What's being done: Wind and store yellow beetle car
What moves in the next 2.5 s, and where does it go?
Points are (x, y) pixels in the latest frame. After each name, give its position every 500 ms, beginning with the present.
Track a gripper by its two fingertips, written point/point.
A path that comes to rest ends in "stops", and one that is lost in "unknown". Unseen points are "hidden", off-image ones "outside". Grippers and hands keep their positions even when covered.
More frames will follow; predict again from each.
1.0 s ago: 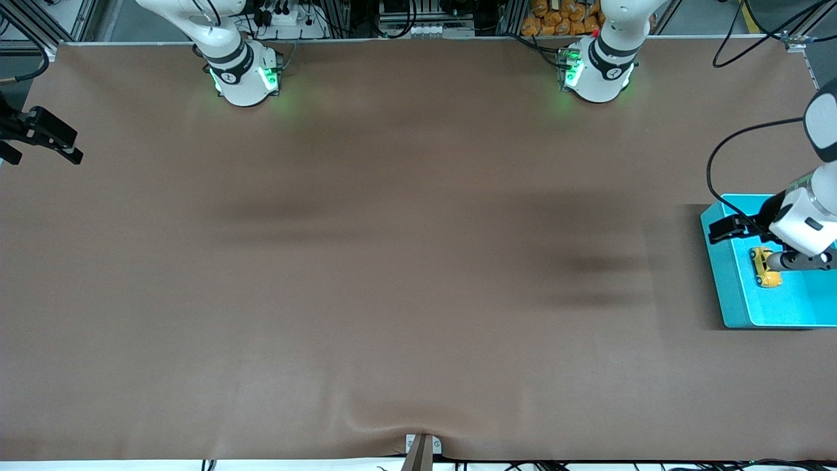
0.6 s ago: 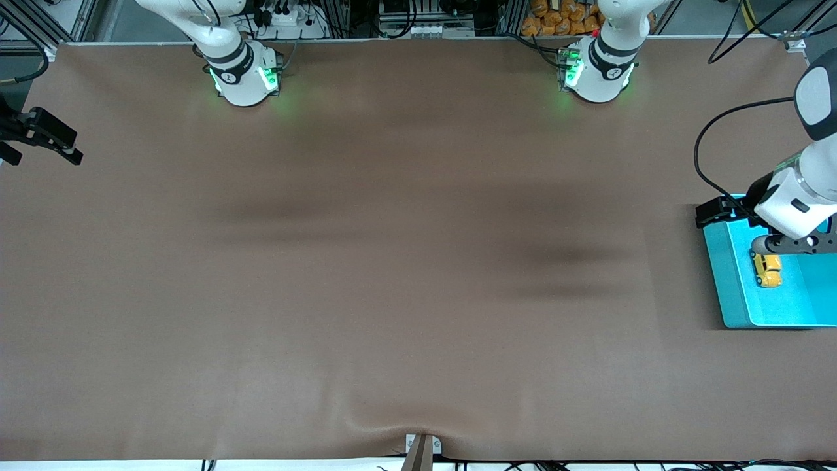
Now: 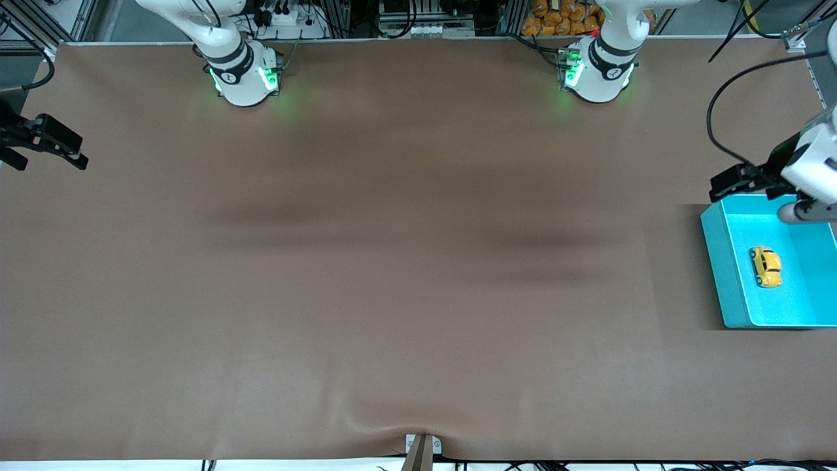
robot's left gripper: (714, 197)/(765, 195) (715, 170)/(768, 167) (735, 150)/(791, 147) (735, 138)/(793, 138) (742, 122)/(803, 126) (742, 118)/(803, 123)

